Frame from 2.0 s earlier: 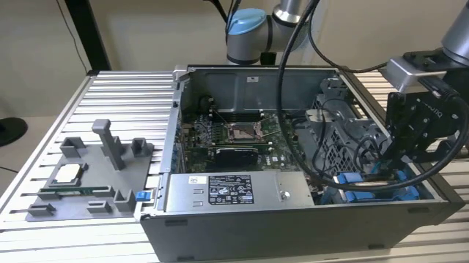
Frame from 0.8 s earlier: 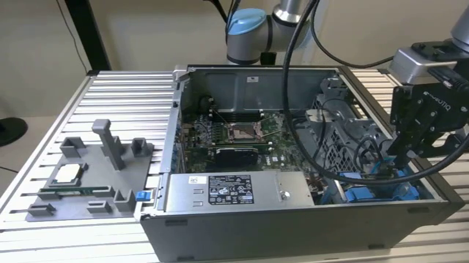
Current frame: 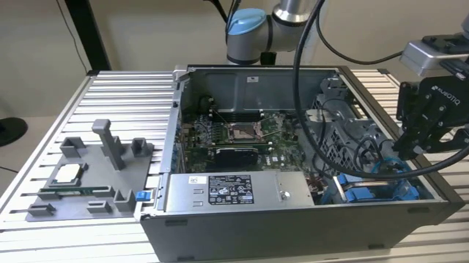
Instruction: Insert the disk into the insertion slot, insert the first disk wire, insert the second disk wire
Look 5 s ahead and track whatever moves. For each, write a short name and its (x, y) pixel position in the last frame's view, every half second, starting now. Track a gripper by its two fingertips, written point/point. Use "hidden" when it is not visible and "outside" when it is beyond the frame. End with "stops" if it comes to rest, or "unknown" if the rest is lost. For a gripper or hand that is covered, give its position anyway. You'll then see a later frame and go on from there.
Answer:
gripper: (391, 128)/(426, 169) (393, 126)/(428, 167) (392, 123)/(427, 164) (391, 123)/(428, 164) (393, 124)/(431, 164) (395, 125)/(434, 165) (393, 124)/(431, 164) (392, 123)/(428, 164) (391, 119)/(424, 160) (401, 143)/(401, 143) (402, 142)/(402, 142)

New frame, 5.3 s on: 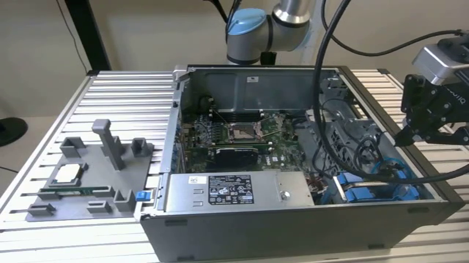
gripper: (403, 140)/(403, 140) (402, 138)/(402, 138) (399, 138)/(399, 138) (396, 138)/(396, 138) (390, 139)/(390, 139) (385, 141)/(385, 141) (380, 143)/(380, 143) (377, 143)/(377, 143) stops

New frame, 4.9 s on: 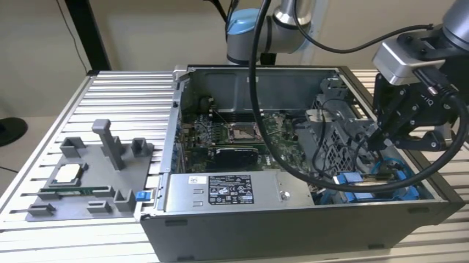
gripper: (375, 144)/(375, 144) (375, 145)/(375, 145) (374, 148)/(374, 148) (374, 152)/(374, 152) (374, 154)/(374, 154) (375, 155)/(375, 155) stops

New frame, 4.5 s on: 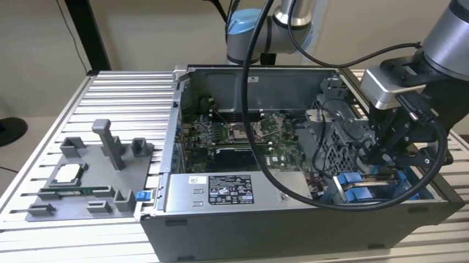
gripper: (376, 158)/(376, 158) (376, 158)/(376, 158) (376, 158)/(376, 158) (376, 159)/(376, 159) (376, 162)/(376, 162) (377, 164)/(377, 164) (377, 167)/(377, 167) stops

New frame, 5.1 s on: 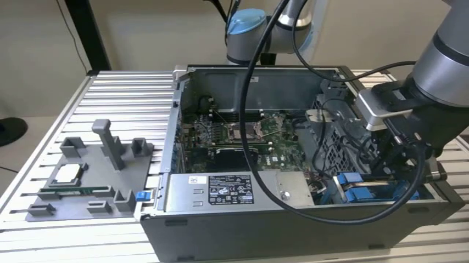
gripper: (379, 169)/(379, 169) (379, 169)/(379, 169) (378, 170)/(378, 170) (378, 170)/(378, 170) (377, 170)/(377, 170) (368, 145)/(395, 190) (372, 138)/(402, 184) (375, 133)/(406, 179) (375, 133)/(406, 179) (376, 132)/(406, 179) (386, 158)/(386, 158)

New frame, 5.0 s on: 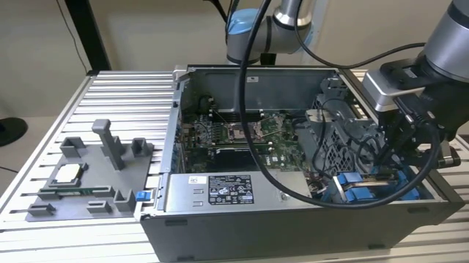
gripper: (386, 158)/(386, 158) (386, 158)/(386, 158) (387, 158)/(387, 158) (387, 159)/(387, 159) (387, 162)/(387, 162) (385, 164)/(385, 164) (385, 167)/(385, 167) (386, 167)/(386, 167) (386, 165)/(386, 165) (385, 166)/(385, 166) (382, 168)/(382, 168)

